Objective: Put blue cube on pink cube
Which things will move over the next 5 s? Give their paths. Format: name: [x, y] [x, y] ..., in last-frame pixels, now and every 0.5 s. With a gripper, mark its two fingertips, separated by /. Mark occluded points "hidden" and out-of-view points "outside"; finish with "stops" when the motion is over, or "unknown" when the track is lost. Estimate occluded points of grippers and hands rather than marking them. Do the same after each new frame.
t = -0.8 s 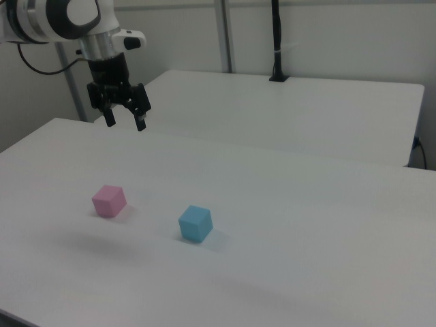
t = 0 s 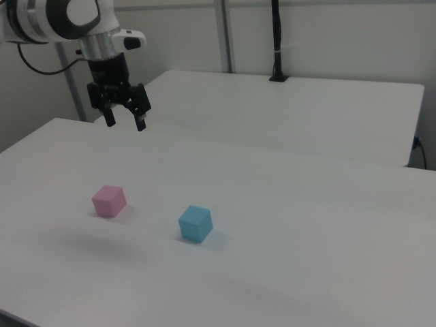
blue cube: [196, 223] [196, 223] [196, 223] [196, 223] [196, 223] [196, 223] [196, 224] [196, 224] [195, 218] [187, 173] [158, 159]
gripper: [142, 130]/[114, 127] [144, 131]/[116, 127] [164, 135]/[135, 131] [182, 143]/[151, 139] [195, 183]/[166, 177] [203, 213]/[175, 206] [209, 224]/[181, 217] [208, 231]/[190, 227] [207, 228]/[190, 224] [199, 184]/[180, 181] [188, 160]/[169, 157]

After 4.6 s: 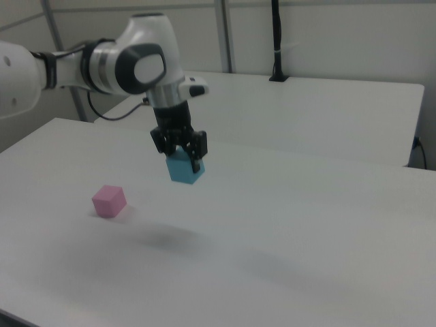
blue cube: [185, 165] [151, 157] [117, 149] [99, 154] [97, 166] [100, 176] [100, 181] stops
gripper: [197, 173]/[178, 170] [181, 158]/[162, 155] [127, 149]/[111, 147] [105, 157]/[89, 154] [109, 177]/[93, 174] [110, 181]/[94, 179] [110, 186]/[94, 184] [111, 188]/[95, 186] [116, 187]/[92, 185] [116, 181]/[91, 179] [114, 153]/[87, 153]

